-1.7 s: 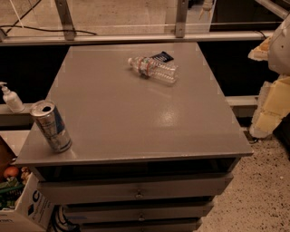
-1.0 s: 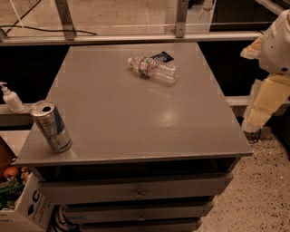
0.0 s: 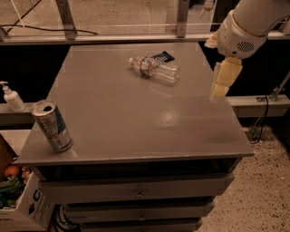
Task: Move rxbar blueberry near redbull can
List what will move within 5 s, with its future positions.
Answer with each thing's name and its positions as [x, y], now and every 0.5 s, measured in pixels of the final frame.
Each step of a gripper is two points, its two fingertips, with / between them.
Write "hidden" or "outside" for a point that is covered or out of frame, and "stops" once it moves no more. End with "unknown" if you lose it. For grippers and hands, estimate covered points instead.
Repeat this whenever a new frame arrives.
robot gripper: [215, 100]/[206, 44] [206, 86]/[196, 35] [205, 82]/[194, 31] [208, 84]/[196, 30] [210, 85]/[199, 29] [207, 78]/[198, 22] [200, 71]/[194, 17] [192, 66]/[189, 12] [183, 62]/[182, 9] [174, 64]/[176, 12] [168, 67]/[173, 19]

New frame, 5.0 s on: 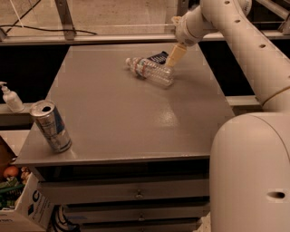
robot gripper: [168, 67]/[173, 19] [166, 66]/[175, 24] [164, 65]/[178, 29] [162, 64]/[181, 32] [160, 65]/[181, 35] [157, 66]/[179, 38] [154, 67]/[177, 42] [152, 66]/[174, 43] [149, 66]/[171, 43] [148, 65]/[168, 45] [149, 63]/[162, 50]

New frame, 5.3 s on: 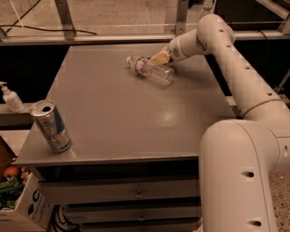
dark blue RXBAR snack bar: [159, 60] [159, 61] [156, 60] [157, 57] [157, 52] [158, 49] [159, 48] [160, 47] [159, 48] [158, 48] [156, 49]
clear plastic water bottle: [151, 70] [150, 71] [143, 78] [96, 122] [79, 135] [83, 132] [90, 126] [94, 121] [93, 123] [88, 127] [85, 130]
silver and blue Red Bull can: [51, 126] [51, 126] [51, 126] [40, 135] [8, 160] hidden hidden hidden hidden hidden hidden
robot gripper: [150, 61]/[157, 54] [153, 57]/[156, 53] [155, 50]/[155, 47] [154, 43]/[155, 40] [155, 38]/[155, 35] [156, 35]/[156, 32] [158, 34]/[159, 30] [158, 33]/[159, 30] [157, 34]/[158, 30] [156, 34]/[157, 30] [155, 34]/[155, 30]

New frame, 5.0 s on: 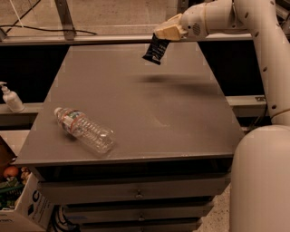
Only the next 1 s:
dark blue RXBAR snack bar: [156, 49] [154, 69] [155, 70]
robot gripper: [155, 34]/[155, 30] [152, 44]/[159, 25] [154, 53]/[167, 18]

